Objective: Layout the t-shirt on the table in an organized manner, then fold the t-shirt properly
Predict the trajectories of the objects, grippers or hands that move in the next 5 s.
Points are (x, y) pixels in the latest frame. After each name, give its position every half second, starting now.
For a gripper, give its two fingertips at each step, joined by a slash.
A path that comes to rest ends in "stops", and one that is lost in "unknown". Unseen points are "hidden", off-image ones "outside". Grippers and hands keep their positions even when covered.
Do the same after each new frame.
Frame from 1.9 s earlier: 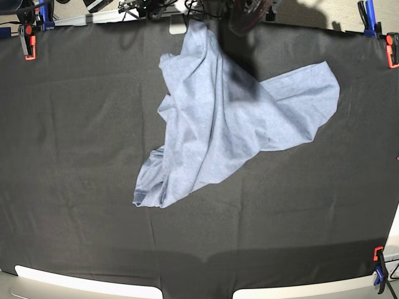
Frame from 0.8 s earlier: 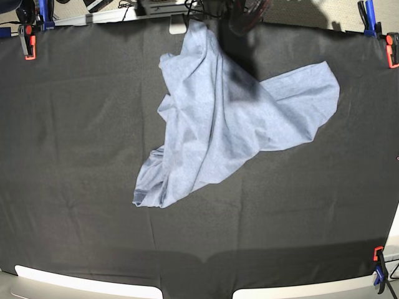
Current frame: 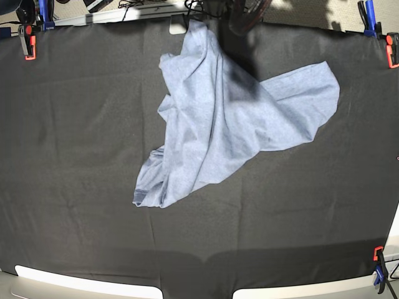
light blue t-shirt: (224, 118) (224, 118) (224, 118) (225, 118) (226, 118) (226, 118) (226, 119) (230, 122) (245, 127) (266, 134) (274, 137)
robot's left gripper: outside (349, 37)/(341, 34) (354, 70)/(346, 67) (355, 78)/(346, 75) (329, 79)/(321, 78) (335, 75)/(327, 74) (328, 80)/(327, 80) (361, 108)/(360, 108) outside outside outside
robot's right gripper: outside (140, 17)/(137, 19) (149, 65)/(132, 73) (162, 68)/(147, 76) (180, 62)/(165, 72) (180, 62)/(165, 72) (180, 62)/(166, 72) (180, 62)/(165, 71) (191, 62)/(176, 71) (199, 66)/(184, 74) (252, 73)/(232, 81)

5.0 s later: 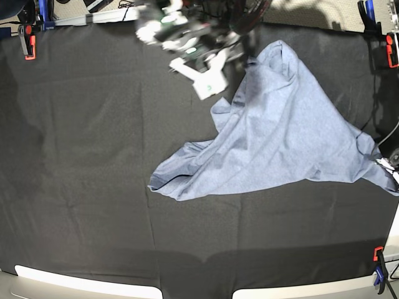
light blue t-shirt: (274, 137) (274, 138) (264, 133) (251, 127) (243, 123) (240, 122) (240, 122) (240, 121) (241, 120) (247, 115) (252, 111)
robot's left gripper: outside outside outside outside outside outside outside outside (398, 181)/(398, 181) stops
robot's right gripper: (255, 71)/(235, 79) (269, 81)/(263, 83) (227, 87)/(226, 88) (141, 57)/(139, 57) (158, 37)/(142, 47) (149, 122)/(127, 129) (158, 183)/(138, 183) (162, 200)/(145, 199) (168, 189)/(167, 189) (200, 129)/(199, 130) (206, 64)/(201, 69)

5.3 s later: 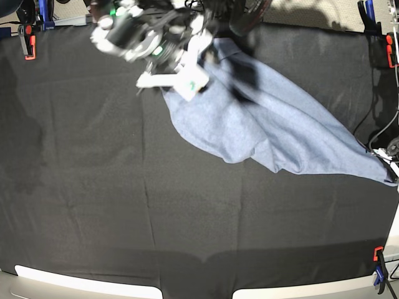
light blue t-shirt: (252, 111) (252, 111) (252, 111) (252, 112) (251, 113) (251, 113) (251, 113) (245, 127) (232, 160) (228, 179) (233, 193)
robot's left gripper: (398, 181)/(398, 181) outside/(398, 181) (398, 182)/(398, 181) (398, 182)/(398, 181) (398, 182)/(398, 181) (397, 182)/(397, 182) (397, 183)/(397, 183) (397, 183)/(397, 183) (397, 190)/(396, 190) (398, 229)/(397, 229) (380, 259)/(379, 259)
robot's right gripper: (219, 68)/(201, 85) (156, 129)/(137, 133) (181, 141)/(168, 141) (209, 148)/(199, 148) (195, 199)/(194, 199) (178, 164)/(161, 169) (197, 142)/(181, 145) (184, 168)/(183, 169) (122, 288)/(122, 288) outside (105, 279)/(104, 279)

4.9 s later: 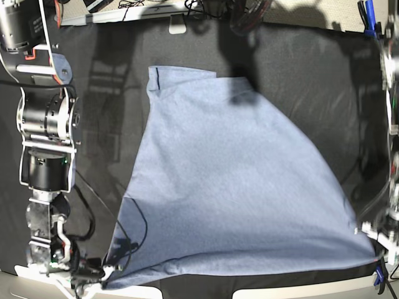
light blue t-shirt: (229, 188) (238, 196) (238, 184) (238, 181) (238, 181) (238, 181) (232, 182) (223, 185) (213, 187) stops
robot's left gripper: (381, 253)/(380, 253) (388, 271)/(387, 272) (395, 270)/(385, 271) (396, 248)/(387, 249) (367, 186)/(358, 186) (326, 158)/(319, 160) (307, 201)/(307, 201) (193, 214)/(191, 213) (210, 226)/(204, 222) (253, 165)/(248, 164) (250, 176)/(243, 176)
robot's right gripper: (103, 283)/(102, 283) (109, 277)/(108, 277) (123, 280)/(107, 279) (133, 266)/(118, 267) (150, 205)/(136, 208) (131, 184)/(117, 186) (137, 186)/(124, 189) (140, 184)/(127, 187) stops

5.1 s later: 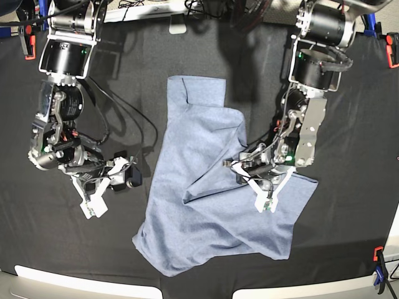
light blue t-shirt: (211, 188) (212, 188) (212, 187) (212, 187) (213, 185) (261, 154) (273, 147) (268, 145) (260, 143) (252, 140) (245, 140)
robot's left gripper: (253, 180)/(244, 179) (249, 170)/(249, 170) (309, 138)/(309, 138) (270, 163)/(260, 165) (240, 165)/(239, 165) (325, 133)/(325, 133) (334, 123)/(333, 124) (333, 123)/(333, 124) (343, 123)/(342, 123) (347, 120)/(347, 120) (350, 100)/(349, 100)
robot's right gripper: (140, 184)/(127, 187) (140, 185)/(127, 187) (149, 182)/(136, 186) (158, 178)/(145, 183) (157, 177)/(144, 183) (157, 180)/(144, 185) (218, 151)/(202, 157) (262, 119)/(248, 125) (225, 135)/(224, 135) (162, 141)/(162, 141) (91, 151)/(91, 151)

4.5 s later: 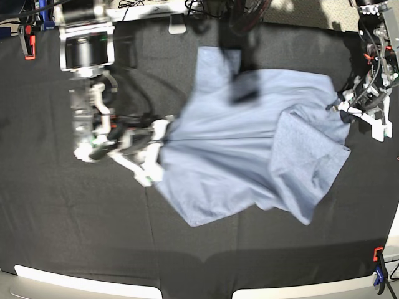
light blue t-shirt: (252, 140) (245, 140) (237, 140) (232, 140) (232, 140) (232, 140) (233, 140) (234, 141) (235, 142) (240, 150) (249, 169)
robot's left gripper: (347, 120)/(347, 120) (350, 100)/(349, 100) (358, 92)/(358, 92) (383, 140)/(369, 142) (349, 162)/(339, 167) (331, 161)/(325, 165) (345, 188)/(345, 188) (344, 187)/(344, 187) (344, 187)/(343, 187) (357, 217)/(356, 217) outside/(398, 242)
robot's right gripper: (162, 141)/(162, 141) (91, 151)/(91, 151) (64, 162)/(64, 162) (73, 200)/(59, 201) (111, 191)/(96, 194) (110, 192)/(96, 194) (138, 232)/(122, 237) (134, 215)/(118, 216) (137, 191)/(122, 192) (131, 242)/(130, 242) (111, 281)/(110, 281)

